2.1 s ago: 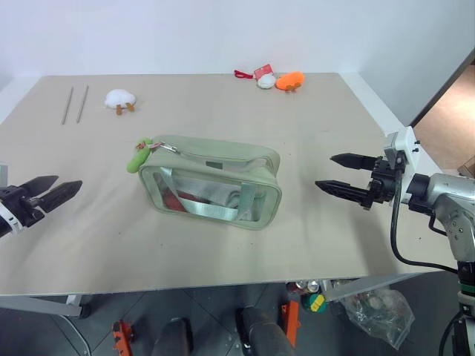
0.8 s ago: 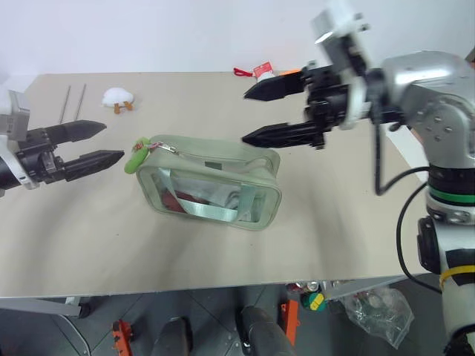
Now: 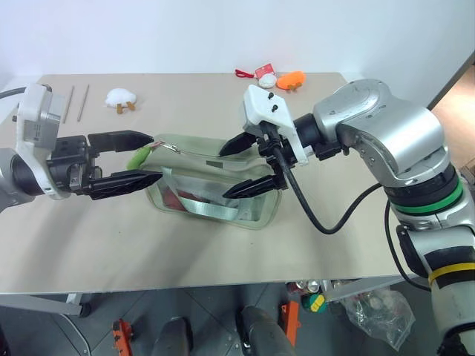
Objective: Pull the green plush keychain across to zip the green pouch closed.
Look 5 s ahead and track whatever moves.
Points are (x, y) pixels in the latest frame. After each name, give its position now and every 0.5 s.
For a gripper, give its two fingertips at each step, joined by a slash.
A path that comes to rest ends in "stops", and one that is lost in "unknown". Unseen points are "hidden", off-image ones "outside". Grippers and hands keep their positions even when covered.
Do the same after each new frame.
green zippered pouch: (211, 182) (211, 182) (215, 182) (226, 182) (220, 184) (219, 184) (220, 184) stops
green plush keychain: (140, 155) (140, 155) (145, 161) (154, 175) (146, 177) (144, 176) (146, 175) (147, 176) stops
left gripper: (154, 139)/(163, 174) (154, 136)/(165, 171) (151, 134)/(163, 168) (148, 133)/(161, 166) (146, 133)/(158, 166) (147, 132)/(159, 164) (154, 133)/(166, 165) (168, 136)/(179, 169) (169, 138)/(180, 169) (135, 153)/(151, 167) (129, 169)/(143, 180)
right gripper: (218, 155)/(222, 196) (217, 166)/(215, 177) (224, 165)/(221, 175) (237, 157)/(235, 167) (230, 163)/(228, 174) (235, 150)/(235, 170) (250, 140)/(251, 170) (269, 156)/(270, 184) (280, 170)/(279, 188) (282, 176)/(277, 185) (281, 175)/(275, 185)

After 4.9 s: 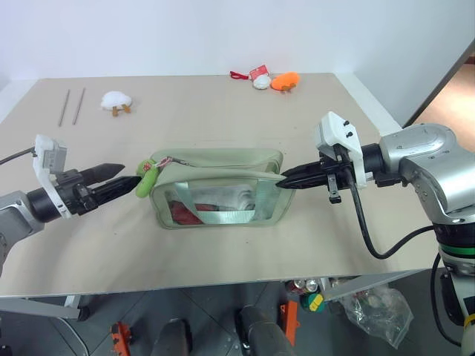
green zippered pouch: (220, 188) (220, 188) (220, 188) (220, 188) (219, 189) (218, 188) (210, 183) (210, 185) stops
green plush keychain: (147, 178) (150, 183) (149, 183) (147, 185) (147, 190) (142, 185) (130, 172) (133, 158) (165, 133) (199, 160) (185, 142)
left gripper: (125, 166)/(142, 178) (144, 182)/(148, 189) (144, 178)/(148, 186) (141, 175)/(148, 186) (148, 177)/(150, 185) (143, 175)/(145, 180) (130, 162)/(132, 167) (133, 146)/(135, 152) (168, 117)/(170, 125) (209, 131)/(206, 151) (182, 102)/(189, 137)
right gripper: (281, 175)/(275, 185) (281, 174)/(275, 184) (280, 173)/(274, 183) (279, 173)/(273, 182) (278, 173)/(272, 182) (278, 173)/(272, 182) (275, 173)/(269, 184) stops

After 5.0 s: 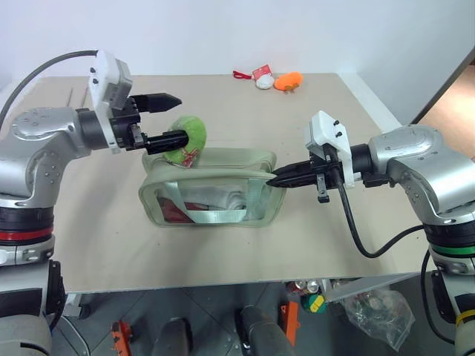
green zippered pouch: (210, 187) (210, 187) (209, 186) (209, 186) (211, 186) (214, 185) (215, 185) (219, 185) (220, 185) (222, 184) (225, 183)
green plush keychain: (185, 142) (189, 147) (198, 149) (201, 150) (201, 149) (203, 147) (204, 146) (209, 146) (211, 147) (227, 146) (303, 141)
left gripper: (182, 102)/(189, 137) (161, 124)/(169, 158) (137, 145)/(149, 175) (139, 170)/(149, 194) (152, 178)/(156, 189) (162, 182)/(163, 185) (163, 180)/(165, 183) (166, 180)/(168, 183) (168, 180)/(169, 183) stops
right gripper: (272, 173)/(266, 182) (270, 173)/(264, 182) (269, 172)/(263, 182) (269, 172)/(263, 182) (270, 172)/(264, 182) (275, 168)/(273, 187) (285, 94)/(271, 130) (227, 106)/(209, 125) (222, 123)/(212, 134) (235, 132)/(228, 139) (309, 126)/(305, 133)

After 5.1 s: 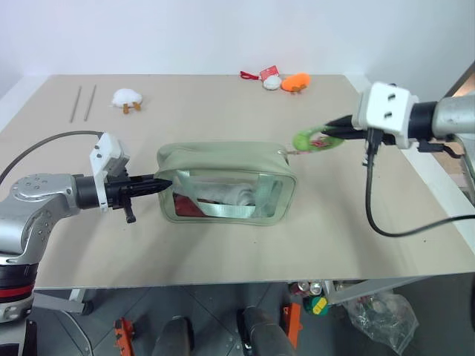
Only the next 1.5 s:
green plush keychain: (318, 139) (332, 169) hidden (290, 220)
left gripper: (171, 180)/(173, 183) (171, 181)/(174, 184) (171, 182)/(174, 185) (153, 171)/(160, 180)
right gripper: (324, 125)/(321, 132) (323, 170)/(322, 176) (294, 199)/(292, 205) (312, 182)/(308, 204)

